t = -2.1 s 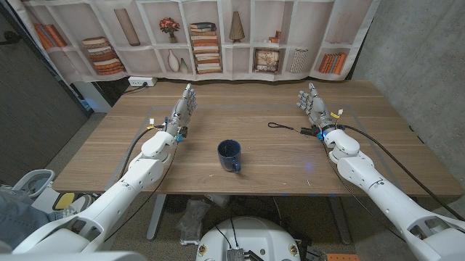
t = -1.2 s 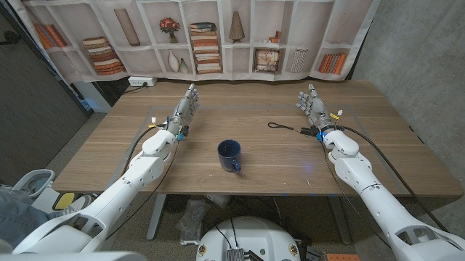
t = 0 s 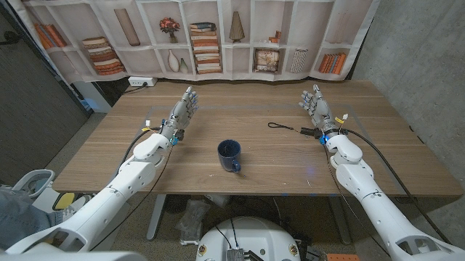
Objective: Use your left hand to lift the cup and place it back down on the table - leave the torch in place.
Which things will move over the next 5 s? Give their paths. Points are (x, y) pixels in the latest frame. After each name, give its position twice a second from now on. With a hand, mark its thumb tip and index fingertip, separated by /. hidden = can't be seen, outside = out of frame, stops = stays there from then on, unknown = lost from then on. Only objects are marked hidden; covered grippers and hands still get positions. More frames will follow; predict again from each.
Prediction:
left robot hand: (190, 87)/(195, 92) (189, 87)/(193, 92) (187, 89)/(191, 92) (185, 90)/(190, 93) (187, 91)/(191, 94) (187, 93)/(190, 95) (186, 96)/(188, 96) (187, 98)/(187, 95) (190, 101)/(189, 96) (192, 104)/(188, 97) (192, 108)/(188, 98)

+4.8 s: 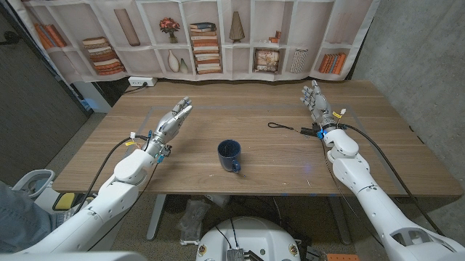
left robot hand: (191, 107)/(187, 97) (193, 109)/(188, 99) (193, 112)/(189, 101) (193, 115)/(188, 103) (193, 118)/(188, 104) (194, 121)/(189, 106) (196, 124)/(190, 107) (199, 127)/(192, 109) (202, 130)/(195, 112) (205, 134)/(196, 114) (205, 137)/(197, 116)

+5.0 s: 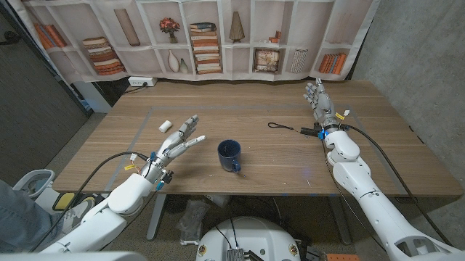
left robot hand: (205, 137)/(197, 116) (207, 141)/(198, 118) (208, 144)/(198, 120) (210, 147)/(198, 120) (211, 149)/(200, 122) (216, 152)/(205, 124) (219, 154)/(208, 125) (220, 155)/(208, 127) (224, 158)/(211, 129) (227, 161)/(213, 131) (229, 163)/(215, 133)

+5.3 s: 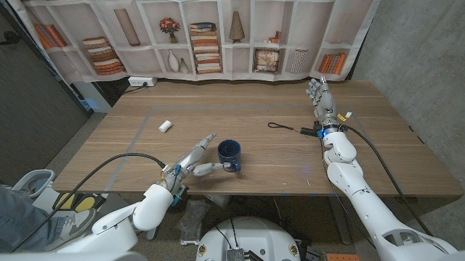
dark blue mug: (230, 156) (230, 155) (230, 154) (230, 153) (230, 150) (230, 148) (230, 147) (231, 144) (232, 142) stops
left robot hand: (230, 165)/(216, 134) (232, 164)/(218, 134) (234, 164)/(220, 134) (236, 162)/(223, 133) (237, 159)/(225, 130) (239, 156)/(227, 129) (238, 155)/(228, 131) (237, 152)/(226, 131) (237, 150)/(225, 130) (236, 148)/(223, 130) (236, 146)/(222, 129)
right robot hand: (323, 76)/(312, 80) (324, 78)/(314, 81) (326, 79)/(316, 82) (327, 80)/(317, 83) (330, 80)/(320, 84) (333, 80)/(323, 84) stops

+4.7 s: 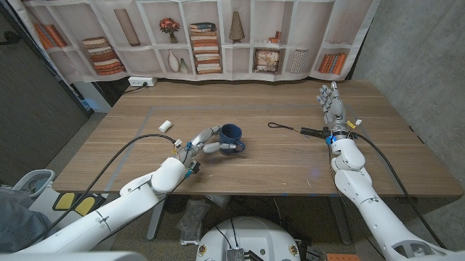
dark blue mug: (231, 140) (230, 139) (230, 136) (229, 131) (226, 128) (224, 125) (221, 122) (219, 119) (217, 116) (215, 112) (214, 110)
left robot hand: (236, 146)/(222, 129) (235, 145)/(222, 128) (235, 142)/(225, 125) (233, 137)/(223, 120) (231, 134)/(220, 116) (228, 131)/(216, 114) (226, 129)/(213, 111) (223, 125)/(211, 109) (221, 121)/(208, 106) (219, 116)/(206, 103) (217, 112)/(205, 101)

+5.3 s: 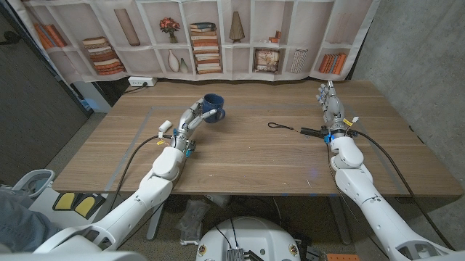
dark blue mug: (213, 109) (214, 106) (218, 105) (221, 106) (224, 107) (225, 108) (224, 109) (222, 111) (218, 113) stops
left robot hand: (217, 111)/(204, 100) (218, 108)/(206, 97) (221, 106)/(211, 96) (224, 106)/(214, 96) (227, 107)/(217, 97) (228, 108)/(219, 98) (227, 109)/(218, 99) (224, 112)/(215, 102) (220, 113)/(211, 104) (219, 111)/(208, 104) (219, 111)/(206, 105)
right robot hand: (330, 81)/(323, 85) (330, 81)/(323, 85) (335, 80)/(328, 84) (341, 80)/(333, 83) (345, 80)/(337, 83) (348, 80)/(340, 84) stops

